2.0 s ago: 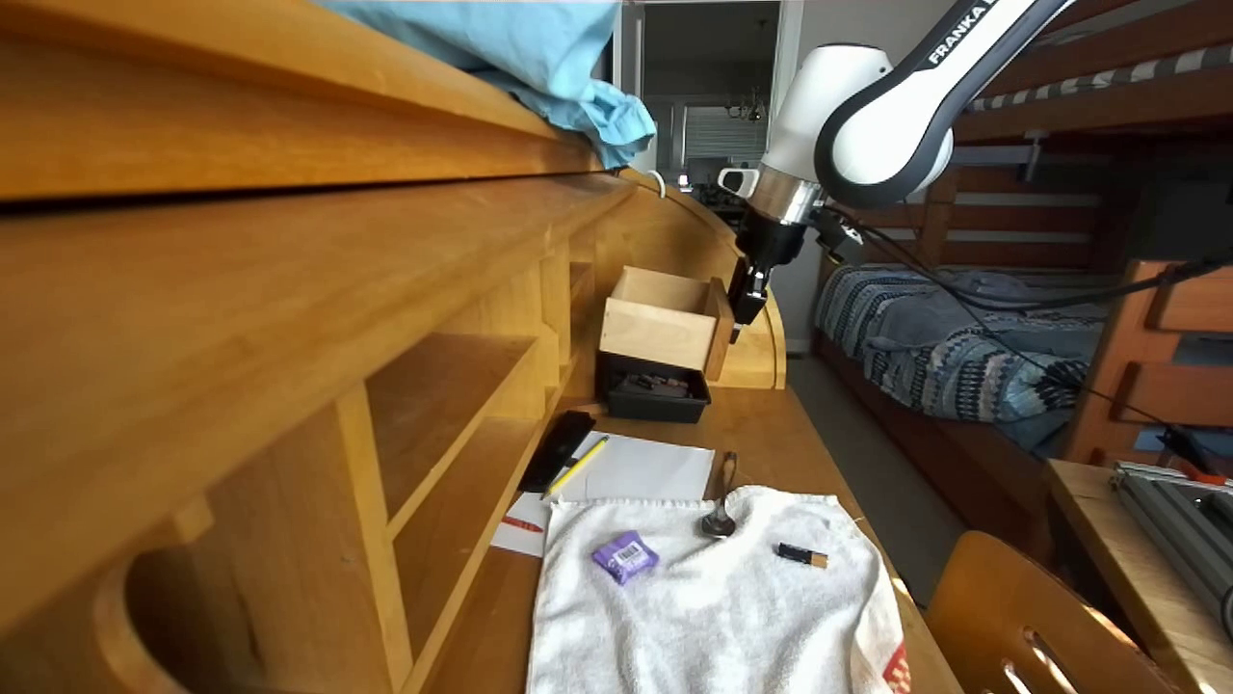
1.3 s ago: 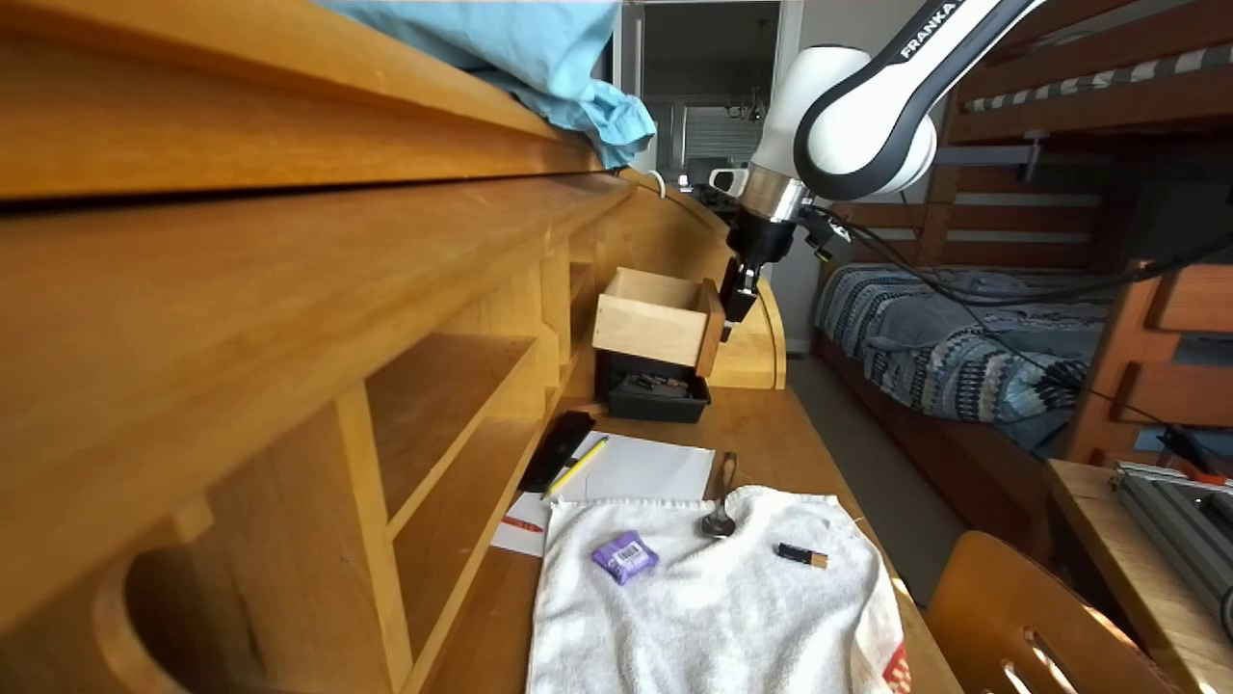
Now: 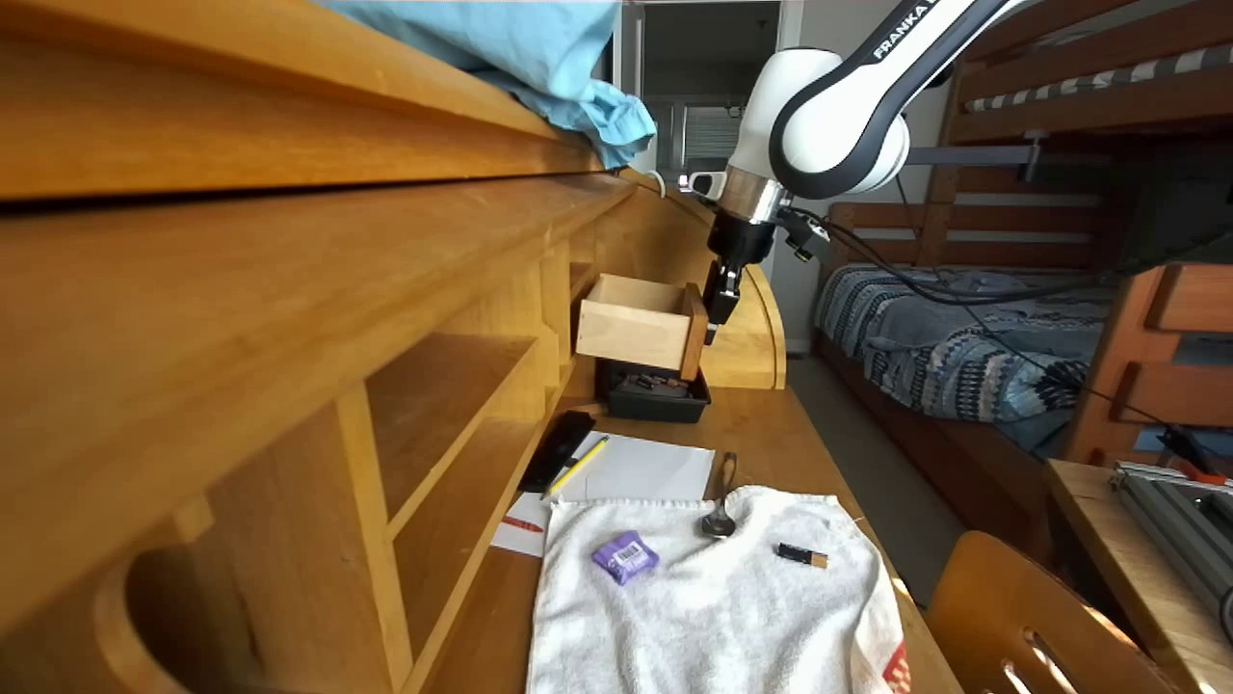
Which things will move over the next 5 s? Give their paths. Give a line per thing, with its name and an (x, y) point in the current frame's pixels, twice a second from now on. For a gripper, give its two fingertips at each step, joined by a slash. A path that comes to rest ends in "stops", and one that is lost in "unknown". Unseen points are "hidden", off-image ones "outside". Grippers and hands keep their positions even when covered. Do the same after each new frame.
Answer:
small wooden drawer: (642, 326) (640, 324) (638, 324) (633, 325) (631, 326) (624, 325) (620, 323) (616, 322) stops
gripper: (704, 335)/(704, 342) (701, 334)/(701, 341) (700, 334)/(701, 341) (695, 333)/(696, 340) (692, 333)/(693, 340) (686, 331)/(687, 338) (682, 330)/(683, 337) stops

